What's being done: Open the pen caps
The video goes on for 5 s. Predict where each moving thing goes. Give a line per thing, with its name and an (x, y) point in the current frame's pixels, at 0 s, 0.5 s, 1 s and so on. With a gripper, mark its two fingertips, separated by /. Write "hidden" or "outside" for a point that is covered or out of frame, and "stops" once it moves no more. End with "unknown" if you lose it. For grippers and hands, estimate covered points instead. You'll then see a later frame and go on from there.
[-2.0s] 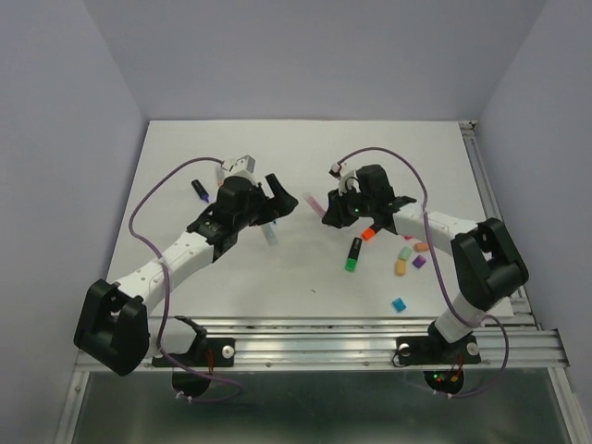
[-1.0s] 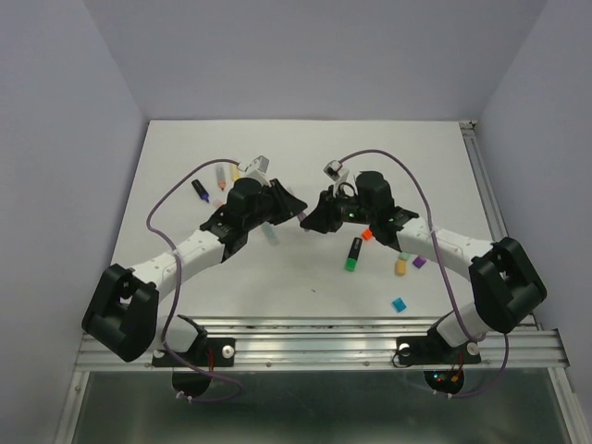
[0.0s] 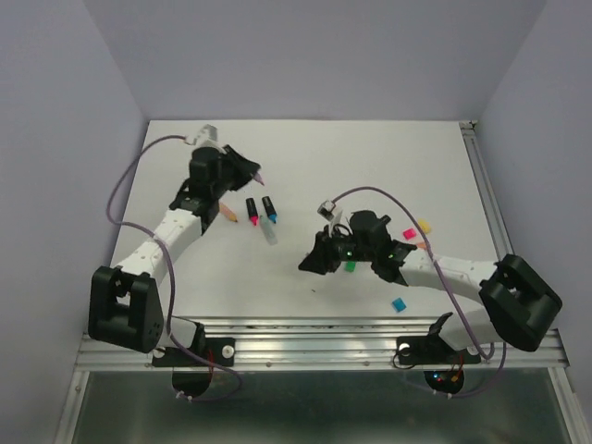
pastel purple highlighter: (254, 174) (232, 180) (243, 222) (244, 227) (246, 227) (246, 228) (246, 228) (246, 228) (246, 228) hidden hidden
black highlighter with green tip: (354, 252) hidden (354, 252) (354, 252) (354, 252) (354, 252) (354, 252) (354, 252) (351, 246) (343, 223) (338, 213)
bright green cap: (351, 265) (351, 265) (351, 265) (351, 265) (351, 265) (351, 265) (351, 265) (351, 265) (349, 259) (340, 237) hidden
robot's left gripper: (255, 168)/(259, 166) (231, 176)/(235, 174) (241, 222)/(245, 220) (238, 228)/(251, 222) (239, 216)/(266, 205) (237, 189)/(264, 177) (239, 199)/(266, 188) (240, 198)/(267, 187) (247, 202)/(274, 193) (302, 221)/(321, 230) (322, 223)/(341, 233)
robot's right gripper: (297, 265)/(301, 262) (325, 245)/(331, 244) (378, 242)/(386, 244) (383, 247)/(391, 248) (370, 234)/(399, 240) (344, 233)/(372, 236) (336, 247)/(365, 250) (340, 248)/(361, 251) (348, 242)/(355, 244) (340, 209)/(347, 212) (336, 206)/(342, 209)

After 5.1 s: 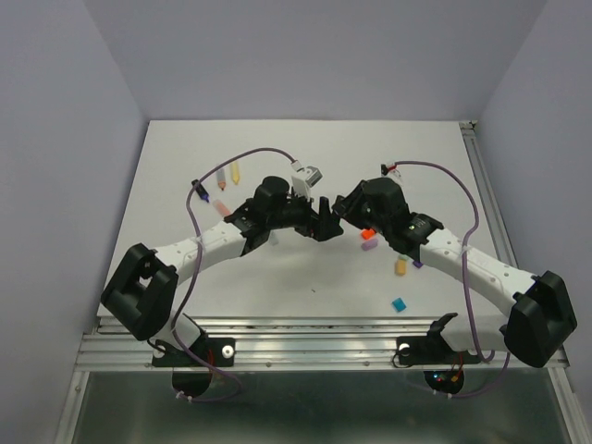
black highlighter with green tip: (337, 212) (335, 208) (336, 205) (334, 203) (333, 206) (332, 214) (326, 244) (325, 239) (329, 202) (333, 193) (335, 189)
bright green cap: hidden hidden hidden hidden hidden hidden (320, 257) (319, 253) (321, 219) (324, 211) (327, 207)
robot's left gripper: (324, 220)/(343, 230) (334, 223)/(347, 231) (335, 225)/(339, 227) (335, 223)/(339, 224) (340, 227)/(344, 229) (340, 227)/(344, 228) (321, 283)/(325, 284) (323, 257)/(327, 258) (331, 222)/(333, 223) (337, 220)/(339, 221) (338, 217)/(340, 218)
robot's right gripper: (335, 205)/(341, 209) (334, 197)/(339, 201) (335, 195)/(340, 199) (331, 193)/(337, 198) (327, 194)/(339, 202) (331, 194)/(338, 198) (383, 145)/(383, 145) (357, 157)/(376, 166) (333, 192)/(340, 186) (319, 200)/(321, 194) (319, 189)/(321, 186)

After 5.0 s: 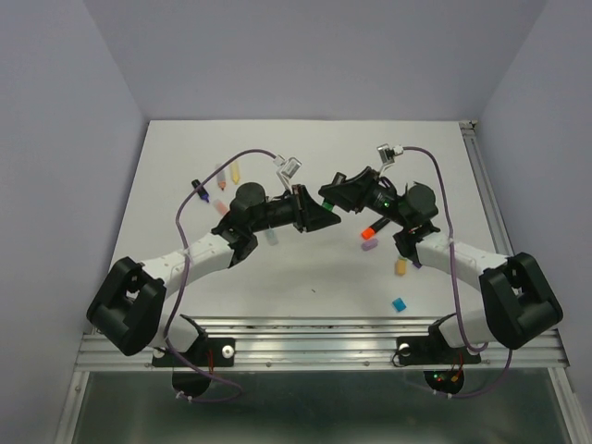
black highlighter with green tip: (335, 189) (334, 183) (370, 130) (397, 171) (412, 204) (413, 206) (405, 206) (347, 214) (290, 218) (277, 229) (278, 233)
bright green cap: (327, 206) (325, 207) (323, 238) hidden hidden hidden (375, 254) stops
robot's left gripper: (338, 216)/(340, 217) (336, 216)/(338, 217) (329, 258)/(331, 260) (331, 236)/(336, 236) (356, 255)/(360, 256) (364, 266)/(382, 272) (359, 250)/(382, 259) (271, 224)/(296, 220) (256, 220)/(282, 215) stops
robot's right gripper: (319, 189)/(321, 186) (315, 184)/(317, 183) (373, 98)/(376, 99) (392, 166)/(395, 168) (411, 194)/(415, 196) (415, 196)/(419, 199) (406, 197)/(410, 199) (331, 220)/(334, 221) (280, 217)/(284, 217) (268, 220)/(288, 217) (309, 193)/(339, 199)

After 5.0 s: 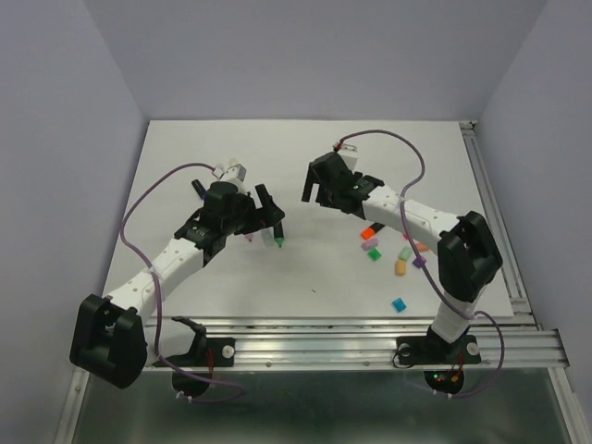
black highlighter with orange tip: (378, 225) (378, 225) (378, 225) (371, 219) (342, 207) (334, 206) (329, 205) (331, 205) (331, 204) (336, 199) (355, 173)
bright orange cap: (368, 233) (368, 233) (368, 233) (364, 230) (336, 220) hidden (325, 219) (326, 221) (327, 220) (329, 223) (325, 248)
robot's left gripper: (258, 220)/(283, 214) (261, 220)/(285, 214) (261, 220)/(286, 213) (278, 222)/(299, 219) (320, 227)/(339, 230) (324, 227)/(337, 229) (326, 228)/(330, 228) (330, 229)/(333, 229) (334, 228)/(337, 228) (338, 228)/(339, 229) (334, 235)/(335, 236)
robot's right gripper: (310, 192)/(339, 199) (367, 214)/(393, 228) (373, 219)/(389, 229) (369, 217)/(375, 220) (333, 205)/(339, 208) (320, 208)/(325, 211) (319, 206)/(325, 209) (308, 201)/(322, 206) (313, 200)/(324, 202) (311, 200)/(317, 199) (312, 202)/(313, 202)

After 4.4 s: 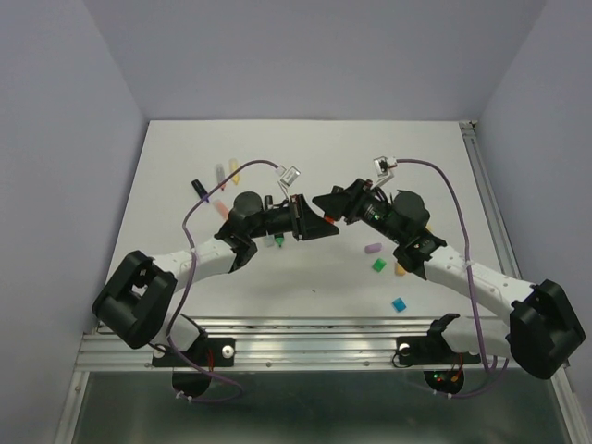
black highlighter with orange tip: (334, 203) (352, 176) (371, 150) (389, 173) (408, 208) (413, 209) (411, 210) (390, 216) (315, 207) (288, 202) (277, 206)
bright orange cap: (329, 219) (325, 244) (321, 269) (346, 237) hidden hidden (394, 257) (395, 257) (395, 257) (395, 257) hidden
robot's left gripper: (338, 228)/(339, 228) (337, 231)/(338, 232) (328, 280)/(328, 282) (356, 233)/(360, 233) (379, 250)/(383, 251) (386, 250)/(396, 253) (376, 245)/(400, 253) (312, 238)/(338, 242) (248, 227)/(274, 219) stops
robot's right gripper: (312, 199)/(319, 198) (313, 199)/(315, 198) (359, 128)/(362, 130) (384, 158)/(387, 160) (408, 197)/(411, 200) (414, 195)/(417, 198) (414, 196)/(417, 199) (383, 206)/(387, 208) (304, 204)/(307, 204) (277, 202)/(281, 201) (267, 202)/(284, 200)

